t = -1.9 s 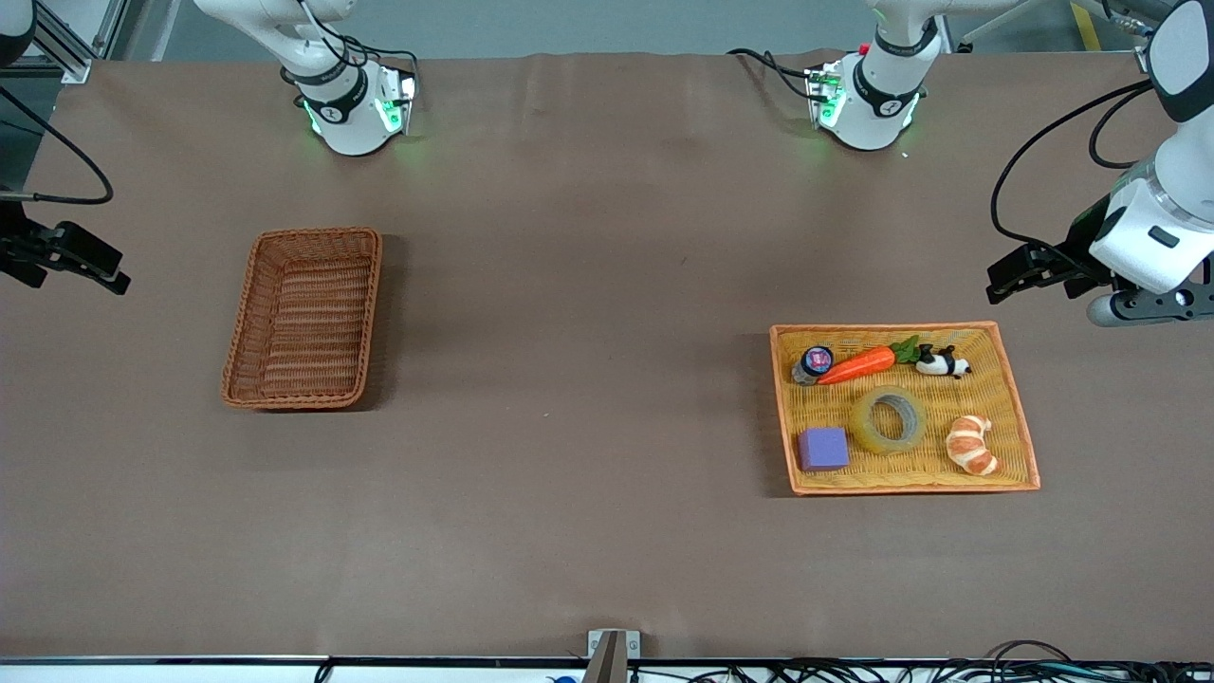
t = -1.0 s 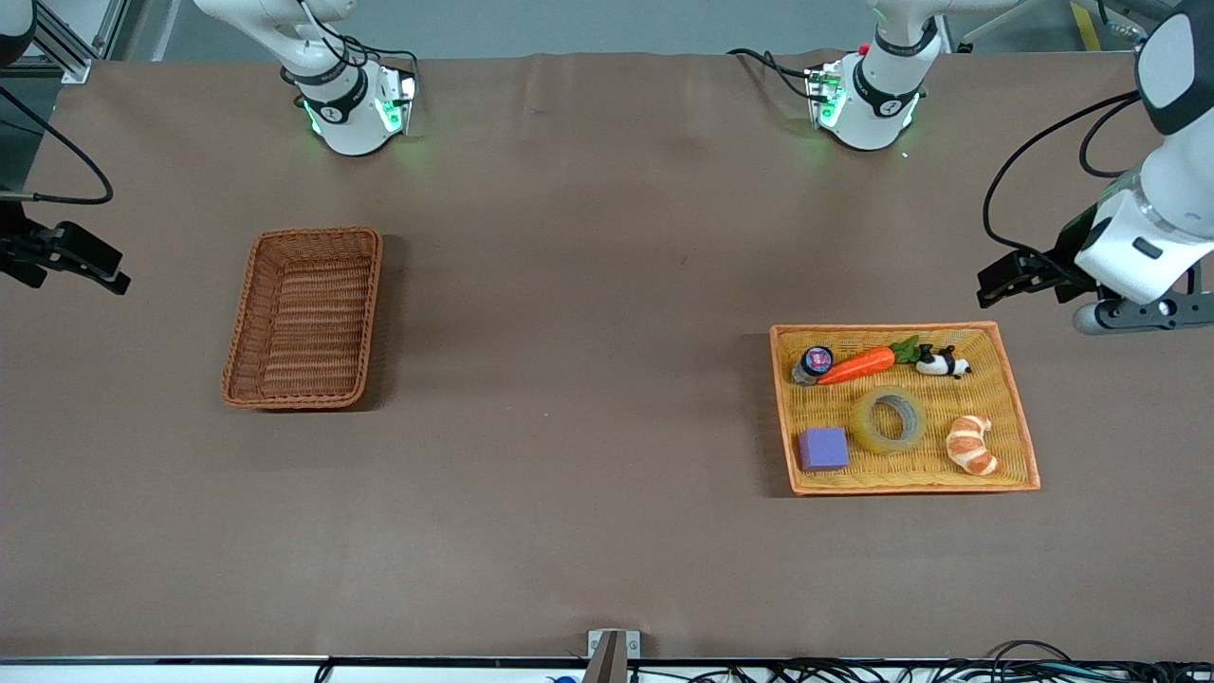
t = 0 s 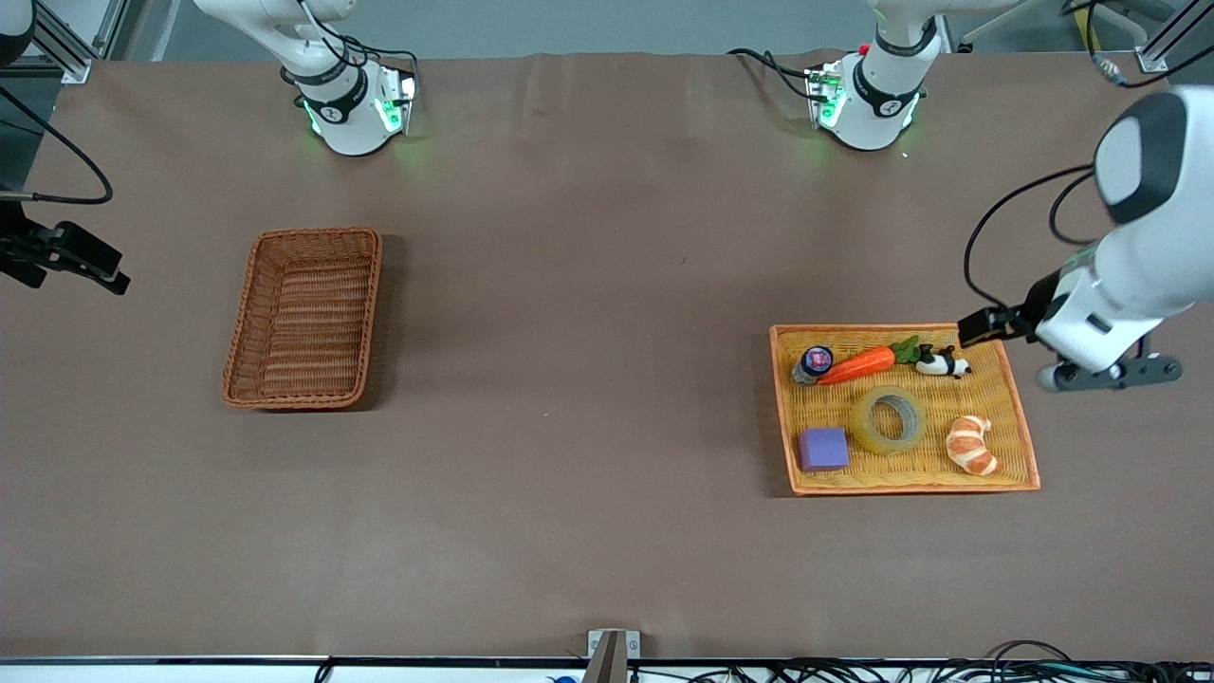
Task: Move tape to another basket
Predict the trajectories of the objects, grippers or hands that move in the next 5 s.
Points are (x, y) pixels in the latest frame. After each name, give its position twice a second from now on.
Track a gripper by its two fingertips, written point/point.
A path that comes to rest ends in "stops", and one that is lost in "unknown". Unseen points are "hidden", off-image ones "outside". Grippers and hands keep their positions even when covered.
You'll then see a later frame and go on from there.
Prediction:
yellowish tape roll: (888, 421) (888, 421) (888, 421) (888, 421) (888, 421) (889, 418) (853, 405) (722, 381) (614, 363) (566, 366) (527, 373)
robot's left gripper: (963, 343)/(1023, 338) (928, 402)/(987, 398) (895, 410)/(949, 407) (880, 416)/(929, 413) (892, 419)/(917, 417) (915, 414)/(927, 414) (890, 408)/(904, 409) (740, 386)/(753, 388) (634, 369)/(646, 373) (548, 364)/(559, 367) (539, 369)/(554, 374)
robot's right gripper: (45, 281)/(122, 287) (44, 281)/(121, 287) (44, 281)/(121, 287) (44, 281)/(121, 287) (44, 281)/(121, 287) (45, 281)/(122, 287) (45, 281)/(122, 287) (46, 281)/(123, 288) (64, 310)/(139, 316) (86, 323)/(158, 329) (79, 325)/(152, 331)

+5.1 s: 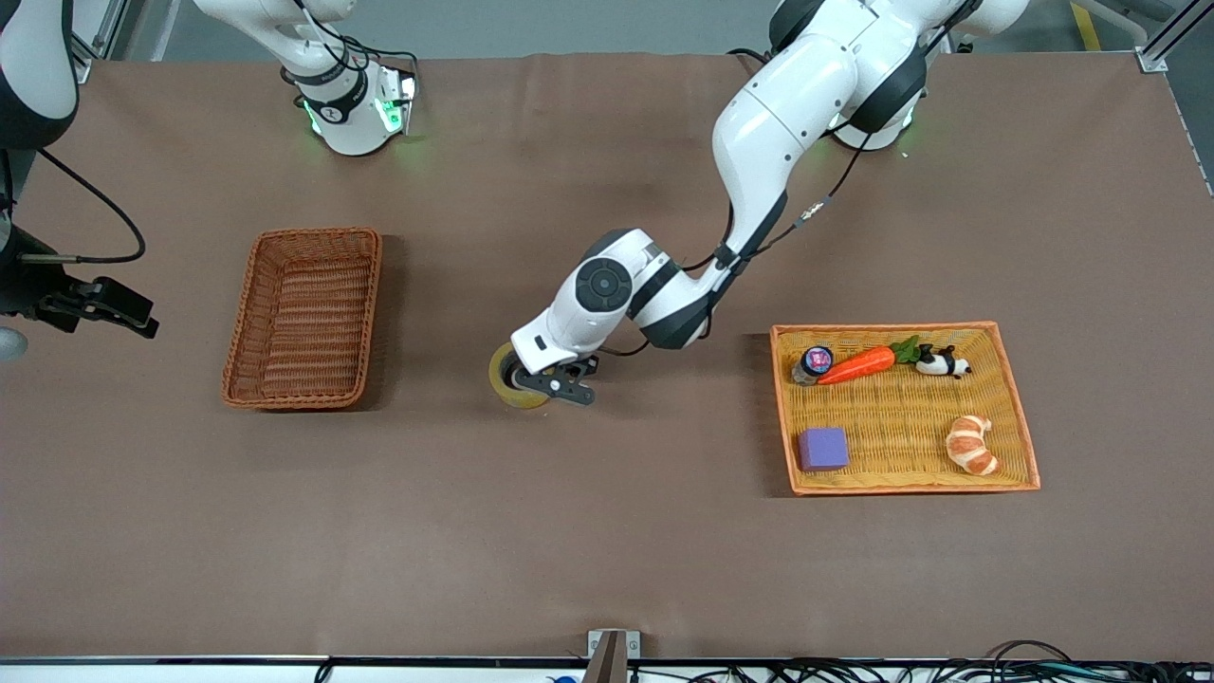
yellowish tape roll: (522, 374) (522, 374) (522, 374) (522, 374) (522, 374) (522, 374) (522, 374) (522, 374) (521, 374) (500, 370) (423, 346)
robot's left gripper: (535, 366)/(552, 371) (550, 358)/(595, 369) (674, 361)/(737, 364) (829, 351)/(894, 341) (914, 327)/(983, 322) (968, 274)/(1044, 275) (1001, 266)/(1078, 265) (1002, 266)/(1078, 265) (996, 265)/(1072, 265) (988, 270)/(1064, 270) (985, 275)/(1060, 275)
robot's right gripper: (78, 325)/(151, 331) (73, 324)/(146, 331) (69, 324)/(141, 330) (86, 316)/(159, 320) (249, 348)/(316, 342) (418, 368)/(473, 364) (473, 361)/(524, 360) (469, 373)/(519, 374) (475, 374)/(515, 374) (483, 379)/(495, 379) (405, 379)/(418, 379)

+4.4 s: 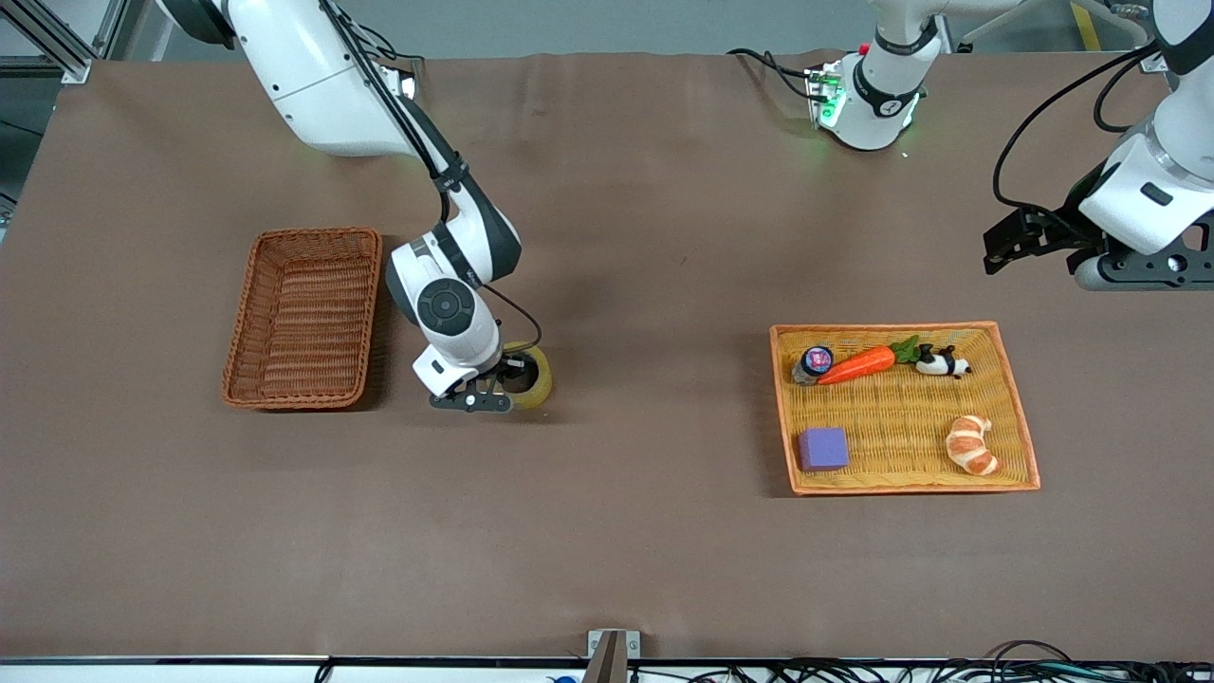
yellowish tape roll: (520, 376) (443, 352) (366, 329) (304, 309) (308, 307) stops
robot's right gripper: (487, 376)/(500, 376) (443, 384)/(455, 385) (309, 340)/(322, 338) (271, 314)/(283, 312) (281, 307)/(292, 305) (279, 312)/(298, 309) (212, 358)/(268, 349) (115, 332)/(183, 324) (33, 231)/(113, 233) (12, 224)/(94, 228) (37, 248)/(118, 251)

